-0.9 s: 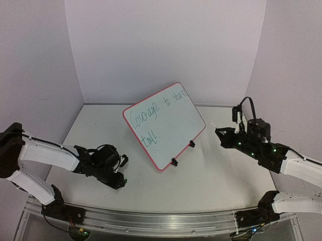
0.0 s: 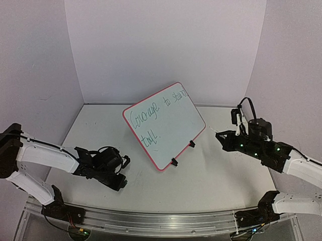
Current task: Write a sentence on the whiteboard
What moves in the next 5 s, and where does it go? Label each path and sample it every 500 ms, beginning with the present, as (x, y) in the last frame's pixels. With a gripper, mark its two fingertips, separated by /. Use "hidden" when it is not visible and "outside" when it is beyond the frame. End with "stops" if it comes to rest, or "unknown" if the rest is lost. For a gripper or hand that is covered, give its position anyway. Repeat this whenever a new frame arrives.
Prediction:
white marker pen: (219, 134) (199, 142) (183, 154) (177, 164) (172, 170) (170, 170) (169, 171) (168, 173) (167, 175) stops
green marker cap: (125, 182) (131, 175) (142, 175) (149, 179) (150, 179) (150, 179) (150, 180) (151, 181) (151, 182) (153, 183) (155, 183)
left gripper: (124, 185)/(126, 181) (130, 179)/(130, 175) (140, 178)/(141, 175) (147, 182)/(147, 178) (147, 182)/(148, 178) (147, 183)/(148, 179) (148, 183)/(148, 179) (148, 184)/(149, 180) (148, 185)/(149, 181) (150, 186)/(151, 182) (152, 186)/(153, 182)
right gripper: (215, 136)/(217, 133) (197, 144)/(198, 141) (182, 157)/(182, 154) (177, 167)/(176, 164) (172, 173)/(171, 169) (171, 173)/(170, 169) (170, 174)/(169, 170) (168, 175)/(167, 172) (166, 178)/(165, 174) (165, 180)/(163, 176) (165, 181)/(164, 177)

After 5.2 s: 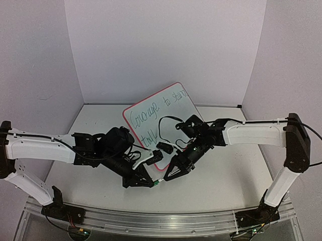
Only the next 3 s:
white marker pen: (168, 176) (168, 175) (170, 176) (170, 187) (169, 194) stops
green marker cap: (155, 183) (156, 182) (159, 181) (158, 189) (155, 190) stops
left gripper: (152, 186)/(153, 182) (153, 185)/(153, 180) (144, 163)/(142, 157) (126, 153)/(126, 150) (115, 147)/(114, 143) (96, 134)/(93, 125) (82, 124)/(79, 110)
right gripper: (166, 181)/(164, 177) (166, 180)/(164, 176) (169, 179)/(167, 176) (169, 186)/(168, 183) (181, 171)/(184, 164) (215, 144)/(218, 132) (241, 140)/(239, 128)

